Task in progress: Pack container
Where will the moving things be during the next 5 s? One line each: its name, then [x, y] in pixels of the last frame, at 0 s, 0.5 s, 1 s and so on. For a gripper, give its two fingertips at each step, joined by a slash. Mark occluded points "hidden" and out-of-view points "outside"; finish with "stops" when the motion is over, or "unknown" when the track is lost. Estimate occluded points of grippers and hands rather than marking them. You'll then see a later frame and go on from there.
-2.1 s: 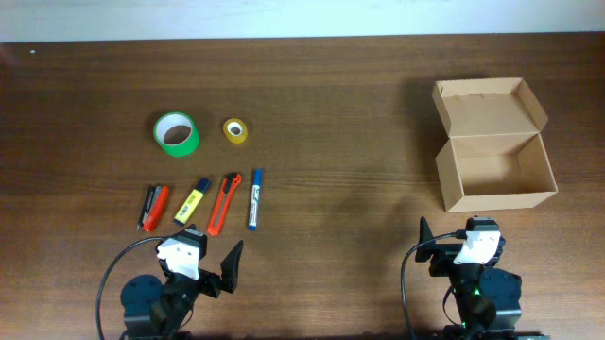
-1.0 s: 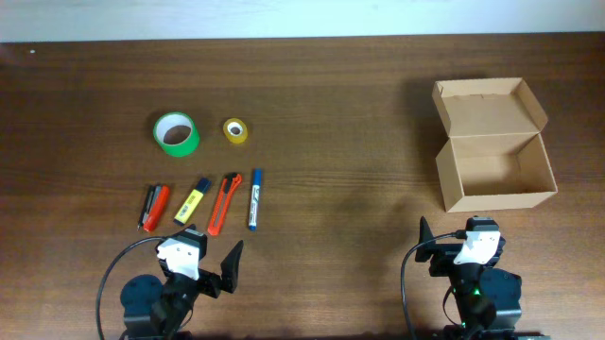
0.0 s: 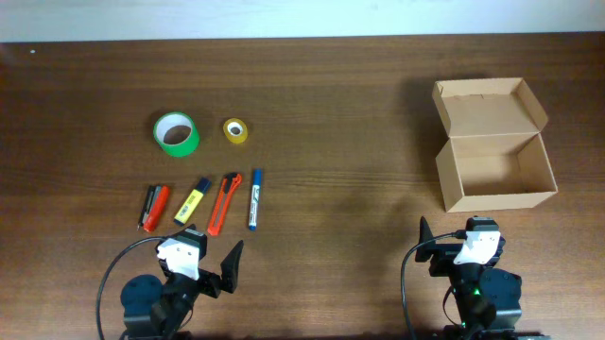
open cardboard box: [494, 146] [494, 146] [494, 146] [494, 146] [494, 146] [494, 146] [494, 146] [494, 146] [496, 141] [503, 114] [509, 87]
robot's left gripper: [197, 228]/[240, 242] [196, 228]/[239, 241] [194, 227]/[238, 240] [149, 183]/[205, 188] [133, 120]/[192, 130] [133, 118]/[191, 128] [88, 76]/[151, 83] [87, 89]/[142, 91] [72, 93]/[126, 92] stops
robot's right gripper: [424, 219]/[473, 218] [424, 219]/[473, 218] [425, 218]/[472, 220] [446, 199]/[501, 201] [438, 147]/[494, 148] [423, 150]/[472, 153] [436, 156]/[475, 159] [450, 166]/[486, 171] [443, 179]/[469, 181] [453, 184]/[453, 184] [456, 149]/[456, 149]

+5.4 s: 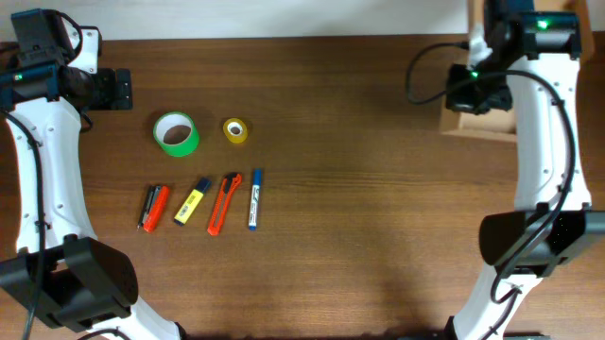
open cardboard box: [514, 67] [412, 60] [365, 81] [349, 107] [336, 123] [330, 129] stops
robot's left gripper: [72, 93]/[126, 92] [75, 93]/[129, 92] [79, 96]/[132, 95] [80, 97]/[134, 95] [80, 97]/[134, 95] [82, 96]/[135, 95] [84, 96]/[137, 94] [84, 95]/[137, 93] [85, 95]/[137, 94] [85, 97]/[138, 95] [120, 107]/[159, 117]
robot's right gripper: [449, 106]/[450, 106] [343, 100]/[343, 100] [305, 132]/[305, 132] [297, 148]/[298, 148] [287, 165]/[287, 165] [279, 169]/[291, 169] [273, 168]/[297, 166] [313, 103]/[342, 99] [475, 47]/[513, 53] [530, 117]/[565, 135] [541, 115]/[587, 142]

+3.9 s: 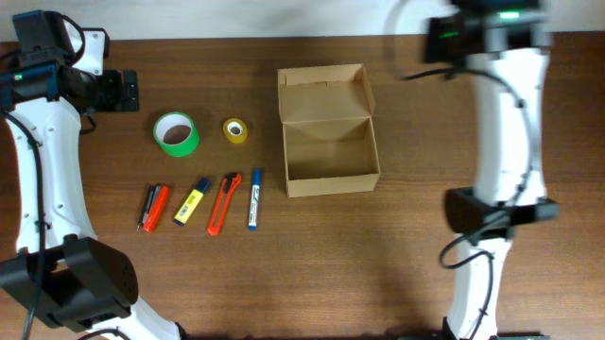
green tape roll: [176, 134] [176, 134] [176, 134] [176, 134] [176, 134] [176, 134] [176, 134] [177, 135] [178, 137] [173, 118] [221, 86]
robot's left gripper: [84, 95]/[137, 93] [85, 97]/[138, 95] [114, 106]/[156, 115] [168, 125]/[199, 139] [166, 132]/[197, 145] [172, 130]/[201, 142] [183, 138]/[211, 148] [195, 140]/[200, 142] [197, 141]/[198, 142] [192, 124]/[192, 124] [241, 80]/[242, 80]
robot's right gripper: [447, 48]/[485, 53] [528, 110]/[564, 126] [541, 115]/[587, 142] stops

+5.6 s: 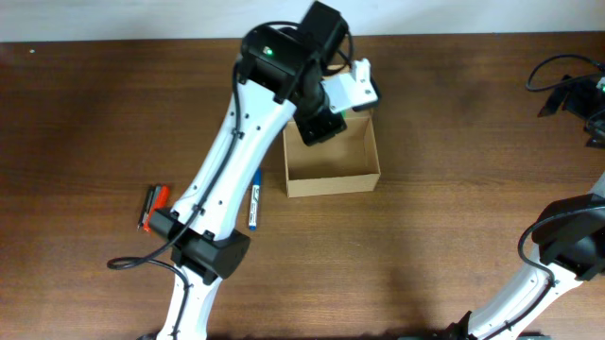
green tape roll: [327, 110] [337, 124] [336, 127] [337, 133] [340, 135] [342, 133] [350, 140] [351, 144] [343, 145] [341, 149] [343, 152]
robot's left gripper: [332, 128]/[332, 128] [344, 141]/[344, 141] [347, 139]/[348, 140] [344, 143]/[345, 144] [346, 145]/[347, 146] [350, 132]/[350, 133] [366, 160]/[367, 160] [356, 151]/[357, 151] [357, 159]/[357, 160] stops

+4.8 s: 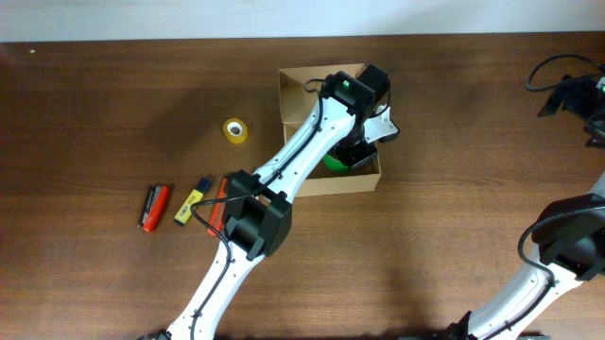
robot's left gripper: [358, 163]/[358, 163] [356, 159]/[363, 168] [356, 167]/[357, 168] [358, 160]/[360, 163] [351, 151]/[355, 157] [284, 80]/[304, 96] [164, 108]/[202, 117] [202, 123]/[227, 132] [205, 109]/[229, 117] [213, 120]/[236, 126] [215, 124]/[238, 130]

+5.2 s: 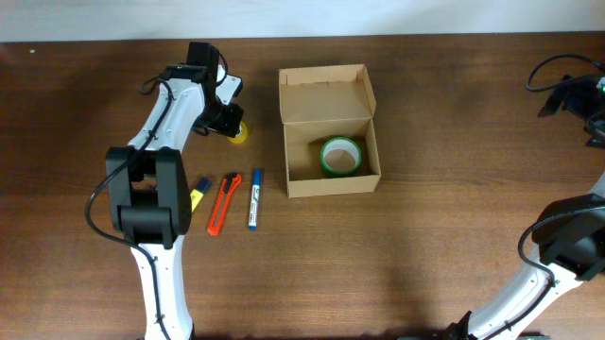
small yellow tape roll: [235, 130] [235, 130] [234, 131] [230, 132] [230, 106] [280, 89] [340, 117] [327, 151] [340, 147] [340, 152] [339, 158]
robot's left gripper: [216, 124]/[239, 130] [216, 122]/[239, 128] [217, 124]/[239, 130] [225, 131]/[229, 132] [228, 103]/[229, 104] [275, 72]/[276, 73] [338, 111]/[339, 112] [328, 143]/[328, 144] [341, 137]/[342, 138] [339, 147]/[340, 148] [339, 150]/[340, 151]

